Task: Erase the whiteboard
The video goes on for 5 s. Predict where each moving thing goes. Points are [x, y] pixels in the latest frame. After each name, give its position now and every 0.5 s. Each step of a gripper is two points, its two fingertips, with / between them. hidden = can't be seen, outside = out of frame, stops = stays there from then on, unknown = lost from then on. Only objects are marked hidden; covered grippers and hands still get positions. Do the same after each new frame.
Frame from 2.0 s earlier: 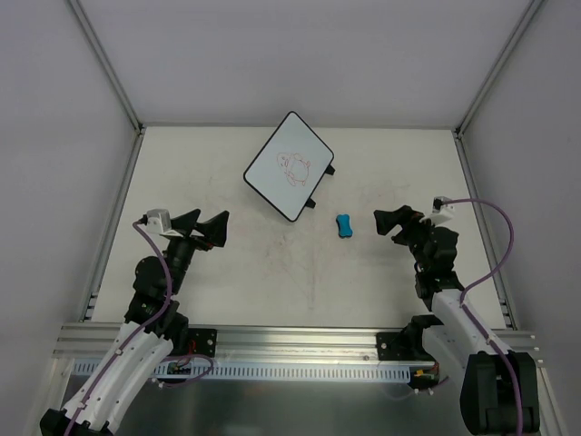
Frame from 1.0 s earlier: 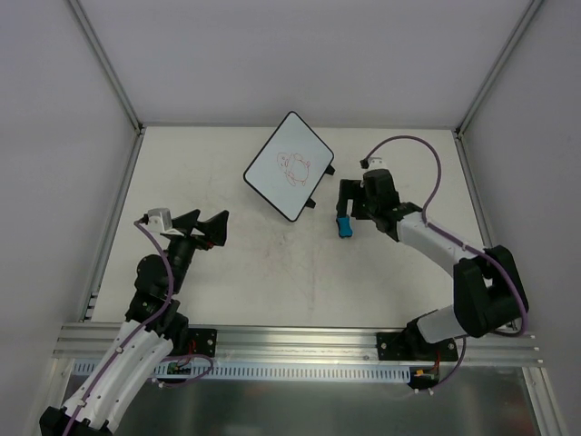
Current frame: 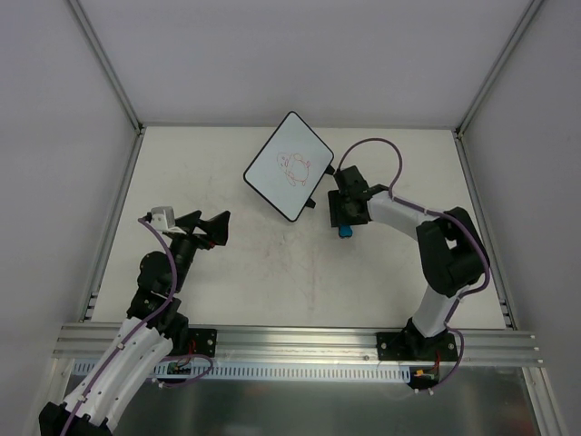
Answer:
blue bone-shaped eraser: [344, 226] [345, 225] [346, 225] [346, 225] [346, 224] [347, 220] [348, 215] stops
robot's left gripper: [201, 210]/[228, 211] [201, 210]/[228, 211] [202, 211]/[228, 211] [202, 211]/[228, 212] [205, 212]/[232, 213] [221, 204]/[248, 203] [232, 194]/[251, 188] [248, 184]/[263, 177] [259, 183]/[272, 178] [262, 184]/[270, 180] [266, 180]/[268, 180]
robot's right gripper: [335, 224]/[351, 222] [341, 226]/[349, 225] [341, 225]/[351, 224] [340, 224]/[350, 223] [341, 223]/[349, 223] [343, 218]/[350, 217] [344, 213]/[351, 213] stops

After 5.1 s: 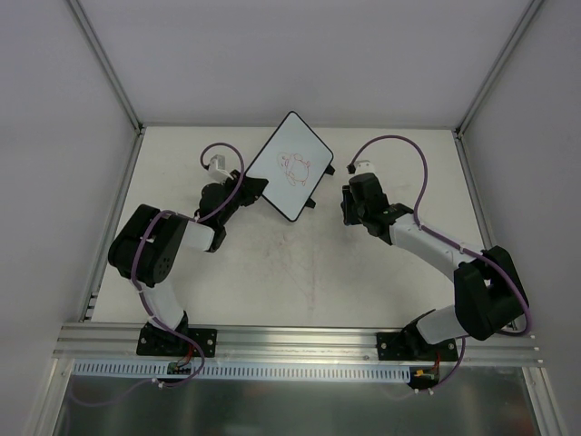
black-framed whiteboard: [290, 166] [291, 165] [291, 165] [287, 159] [270, 135] [268, 138] [268, 153] [281, 165] [282, 167] [275, 160] [281, 169]
blue bone-shaped eraser: [350, 213] [350, 213] [350, 213] [350, 213] [350, 213] [354, 212] [331, 166] [315, 152] [317, 165] [343, 178] [345, 193]
robot's left gripper: [266, 180]/[267, 180] [269, 179]/[269, 179] [269, 177]/[269, 177] [265, 172]/[265, 172] [247, 148]/[247, 148] [237, 160]/[237, 160] [236, 172]/[236, 172] [248, 183]/[248, 183] [248, 186]/[248, 186] [247, 174]/[247, 174] [259, 181]/[259, 181]
robot's right gripper: [346, 211]/[353, 210] [346, 211]/[353, 210] [346, 211]/[353, 210] [346, 211]/[353, 210] [346, 211]/[353, 210] [353, 212]/[360, 211] [331, 159]/[339, 157] [313, 153]/[320, 150] [314, 167]/[321, 164] [343, 179]/[350, 178] [341, 193]/[348, 193]

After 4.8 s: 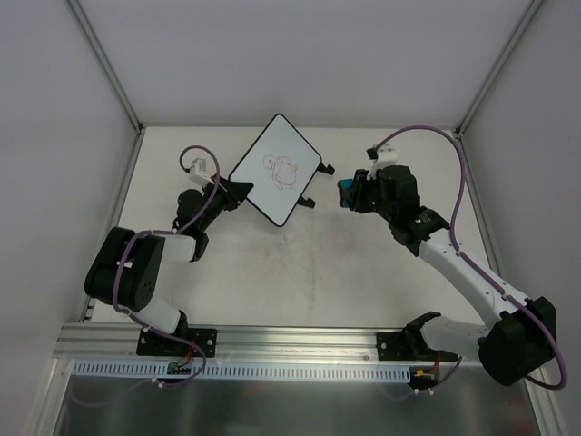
blue bone-shaped eraser: [346, 193] [344, 193] [345, 193] [345, 194] [343, 195] [341, 198] [340, 199] [322, 167] [296, 152] [281, 157] [277, 160]
robot's left gripper: [252, 183]/[252, 183] [262, 181]/[262, 181] [265, 182]/[266, 181] [260, 188]/[270, 185] [257, 192]/[270, 189] [259, 188]/[260, 187] stops
robot's right gripper: [344, 192]/[351, 191] [342, 191]/[349, 190] [343, 192]/[349, 191] [343, 192]/[349, 191] [342, 194]/[348, 193] [339, 197]/[346, 196] [338, 197]/[345, 197] [321, 166]/[327, 166] [290, 152]/[295, 151] [278, 155]/[283, 155] [275, 159]/[280, 158]

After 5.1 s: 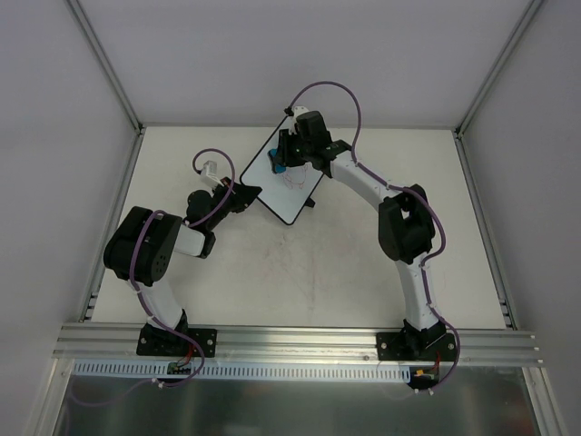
blue bone-shaped eraser: [277, 161] [285, 158] [303, 160] [299, 161] [281, 164] [273, 168] [291, 169] [306, 171] [310, 172] [291, 176] [279, 181]
robot's right gripper: [275, 159]/[280, 158] [284, 156]/[289, 156] [302, 158]/[307, 159] [298, 158]/[303, 159] [278, 163]/[283, 162] [269, 170]/[274, 168] [284, 167]/[289, 167] [306, 168]/[311, 170] [309, 169]/[314, 171] [293, 174]/[298, 173] [273, 181]/[279, 179]

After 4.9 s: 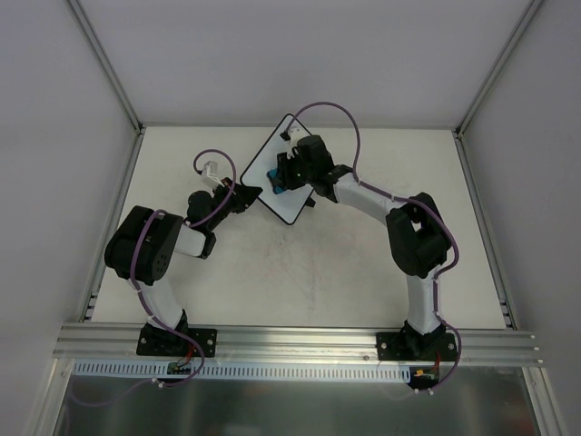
blue bone-shaped eraser: [276, 181] [286, 182] [306, 183] [306, 183] [290, 183] [284, 191] [293, 202] [327, 223] [338, 240] [337, 247] [338, 249]
robot's right gripper: [273, 181]/[279, 179] [283, 180]/[289, 179] [306, 181]/[312, 183] [302, 181]/[308, 182] [284, 181]/[290, 181] [274, 188]/[280, 186] [290, 193]/[296, 192] [327, 225]/[334, 223] [335, 240]/[342, 239] [332, 248]/[341, 246] [325, 247]/[347, 243]

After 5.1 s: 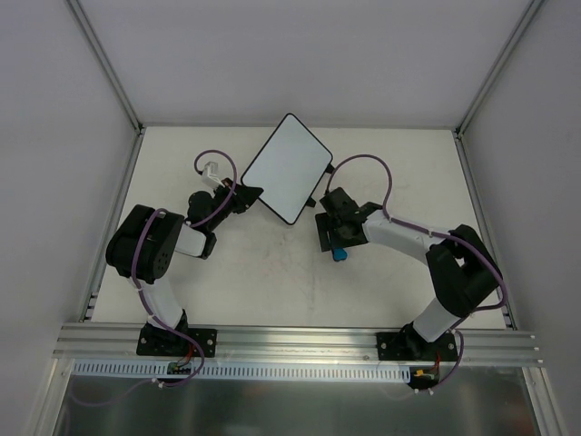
black-framed whiteboard: [288, 169] [288, 170] [291, 173] [296, 176] stops
wire stand with black feet: [300, 179] [300, 180] [303, 184] [308, 188] stops
robot's left gripper: [263, 189]/[263, 189] [261, 191]/[261, 191] [262, 190]/[262, 190] [268, 190]/[268, 190] [268, 192]/[268, 192] [266, 193]/[271, 191] [261, 191]/[271, 189] [240, 187]/[259, 186] [209, 211]/[234, 205] [204, 219]/[231, 215] [201, 230]/[227, 225]
robot's right gripper: [326, 247]/[348, 243] [329, 241]/[353, 237] [330, 241]/[354, 238] [331, 241]/[355, 237] [331, 240]/[355, 237] [331, 240]/[356, 236] [332, 239]/[358, 236] [340, 226]/[371, 224] [353, 219]/[384, 218] [361, 230]/[392, 229] [359, 225]/[389, 225]

